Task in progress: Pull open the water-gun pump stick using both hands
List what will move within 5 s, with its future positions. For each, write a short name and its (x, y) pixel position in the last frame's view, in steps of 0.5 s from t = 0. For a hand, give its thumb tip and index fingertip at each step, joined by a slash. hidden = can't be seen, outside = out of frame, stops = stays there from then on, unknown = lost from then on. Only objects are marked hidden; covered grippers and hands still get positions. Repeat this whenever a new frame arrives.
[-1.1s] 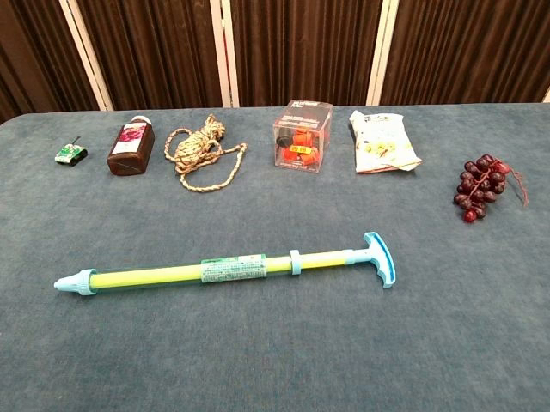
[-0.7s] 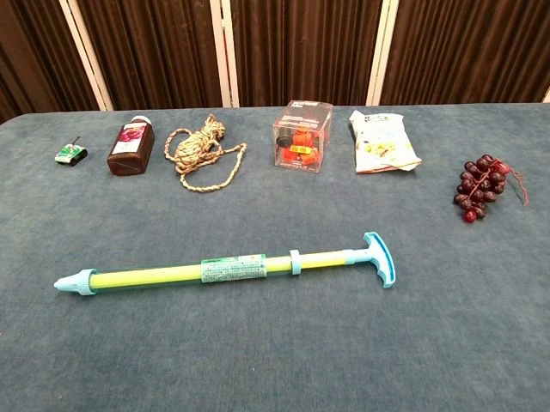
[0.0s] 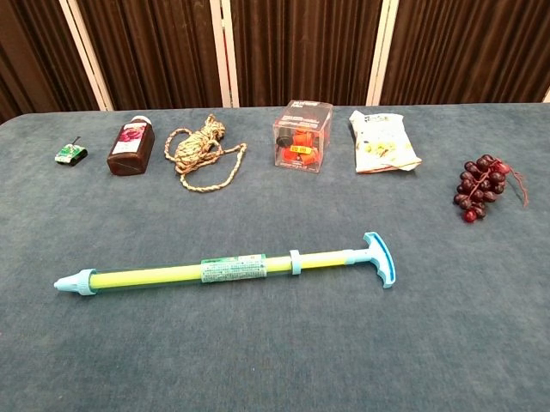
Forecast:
blue and green water-gun pump stick: (229, 270) (229, 270) (229, 270) (229, 270) (229, 270) (224, 261) (228, 248) (256, 254) (275, 251) (289, 243) (287, 235)
left hand: outside outside (14, 250)/(14, 213) (77, 272)/(74, 243) (105, 284)/(100, 258) (120, 294)/(111, 269) (129, 291)/(113, 267) (151, 284)/(136, 256) (172, 269)/(159, 241) (189, 255)/(176, 227) (192, 245)/(178, 216)
right hand: outside outside outside outside outside outside outside outside outside (500, 256)/(495, 207) (446, 259)/(450, 220)

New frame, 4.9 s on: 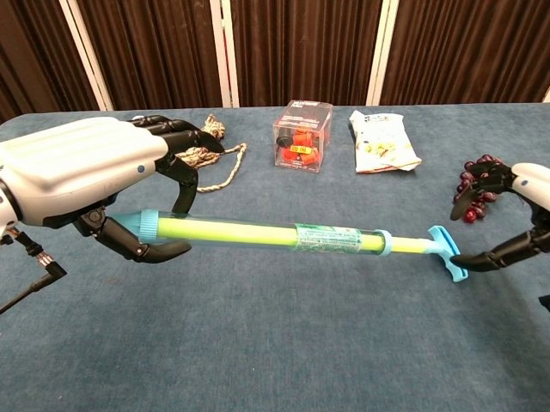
blue and green water-gun pump stick: (287, 236) (288, 232) (293, 233) (297, 235) (298, 236) (299, 224) (302, 184) (312, 171) (300, 179) (264, 197) (270, 237)
left hand: (192, 245)/(178, 217) (193, 239)/(180, 212) (199, 240)/(185, 212) (203, 241)/(188, 212) (203, 238)/(189, 209) (197, 228)/(183, 199) (174, 203)/(162, 173) (133, 206)/(122, 180) (103, 224)/(99, 184) (81, 246)/(90, 163) (42, 263)/(88, 149)
right hand: (450, 259)/(453, 219) (421, 256)/(430, 229) (412, 255)/(422, 229) (413, 257)/(424, 234) (418, 264)/(431, 247) (431, 250)/(445, 234) (472, 194)/(484, 178) (508, 172)/(522, 154) outside outside outside

